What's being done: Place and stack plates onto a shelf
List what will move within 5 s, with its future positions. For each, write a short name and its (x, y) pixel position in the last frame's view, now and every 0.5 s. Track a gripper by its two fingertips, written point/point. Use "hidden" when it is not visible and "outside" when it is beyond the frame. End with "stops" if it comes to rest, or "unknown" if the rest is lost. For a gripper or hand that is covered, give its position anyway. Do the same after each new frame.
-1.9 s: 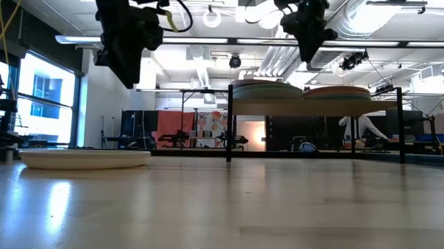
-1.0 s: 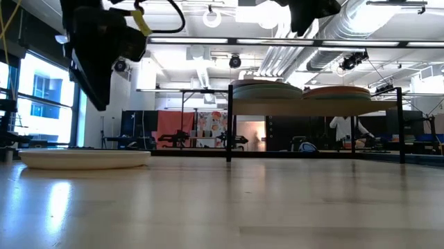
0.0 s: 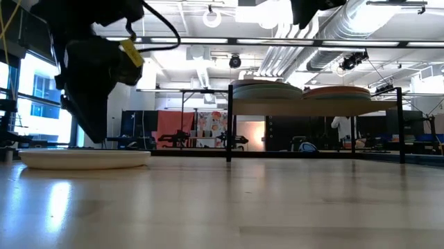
cream plate: (85, 158) (85, 158) (84, 158) (122, 119) (179, 61) (205, 34) (211, 31) (223, 36) (242, 46) (260, 55) (271, 53)
robot's left gripper: (99, 141)/(102, 138) (96, 164)/(99, 163) (92, 170)/(92, 170) (94, 123)/(94, 123) (147, 52)/(147, 52) (169, 38)/(169, 38) (171, 40)/(171, 40) (176, 36)/(176, 36) (177, 36)/(174, 37) (177, 36)/(169, 37) (176, 36)/(168, 36)
robot's right gripper: (298, 26)/(302, 29) (297, 26)/(301, 29) (296, 26)/(300, 29) (286, 23)/(290, 26) (275, 20)/(280, 24) (265, 23)/(269, 26) (258, 24)/(262, 27) (255, 38)/(259, 41) (258, 39)/(258, 39) (273, 43)/(273, 43) (295, 48)/(295, 48)

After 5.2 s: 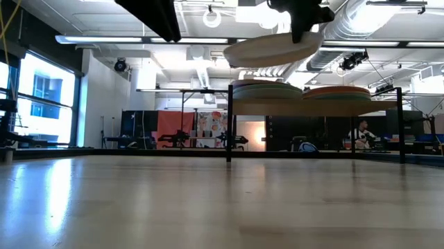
cream plate: (273, 50) (291, 58) (309, 55) (320, 47) (326, 47) (334, 70) (335, 80) (333, 81) (333, 84) stops
robot's left gripper: (178, 41)/(172, 41) (188, 62)/(185, 64) (186, 77)/(185, 78) (181, 82)/(181, 84) (177, 85)/(178, 87) stops
robot's right gripper: (297, 44)/(297, 44) (311, 49)/(311, 49) (331, 47)/(331, 47) (348, 32)/(348, 32) (356, 44)/(356, 44) (364, 68)/(364, 68) (363, 80)/(364, 80) (363, 81)/(363, 81) (361, 82)/(361, 82) (353, 79)/(361, 81) (359, 77)/(368, 80)

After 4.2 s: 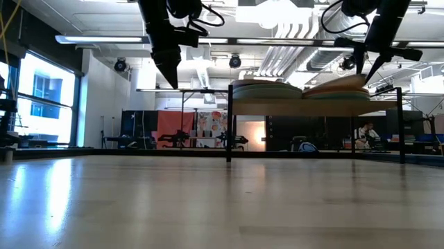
robot's right gripper: (358, 82)/(363, 83) (357, 77)/(366, 79) (344, 71)/(352, 75) (334, 82)/(341, 85) (334, 92)/(341, 94) (296, 59)/(301, 63) (256, 60)/(260, 66) (243, 74)/(247, 79) (242, 74)/(246, 79) (244, 88)/(249, 93) (241, 75)/(246, 80)

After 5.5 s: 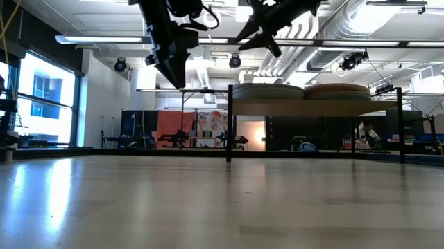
robot's left gripper: (179, 88)/(183, 88) (197, 75)/(200, 72) (198, 23)/(198, 16) (177, 15)/(174, 6) (142, 72)/(136, 65) (110, 117)/(101, 113) (105, 116)/(96, 113) (108, 115)/(100, 111) (116, 116)/(111, 112) stops
robot's right gripper: (234, 42)/(237, 48) (239, 48)/(243, 53) (234, 41)/(237, 47) (222, 21)/(225, 29) (219, 16)/(222, 24) (223, 22)/(226, 30) (231, 26)/(234, 34) outside outside (334, 43)/(334, 50) (333, 63)/(331, 70)

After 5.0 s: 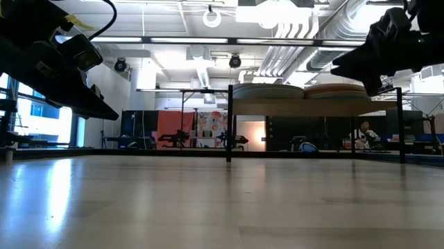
robot's left gripper: (116, 116)/(112, 113) (116, 116)/(110, 114) (117, 116)/(110, 114) (117, 116)/(110, 114) (117, 116)/(110, 114) (118, 104)/(112, 101) (116, 96)/(109, 93) (107, 55)/(97, 48) (87, 11)/outside outside outside
robot's right gripper: (333, 63)/(331, 70) (335, 79)/(334, 85) (339, 91)/(338, 97) (341, 96)/(341, 102) stops

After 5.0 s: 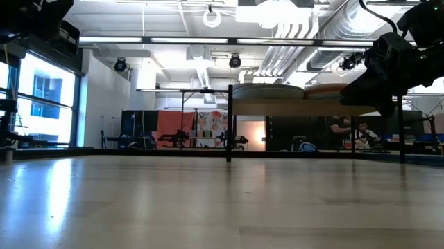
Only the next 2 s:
robot's left gripper: outside outside outside outside (83, 9)/outside
robot's right gripper: (341, 96)/(341, 103) (341, 96)/(341, 103) (341, 96)/(341, 103) (341, 96)/(341, 102) (341, 86)/(341, 93)

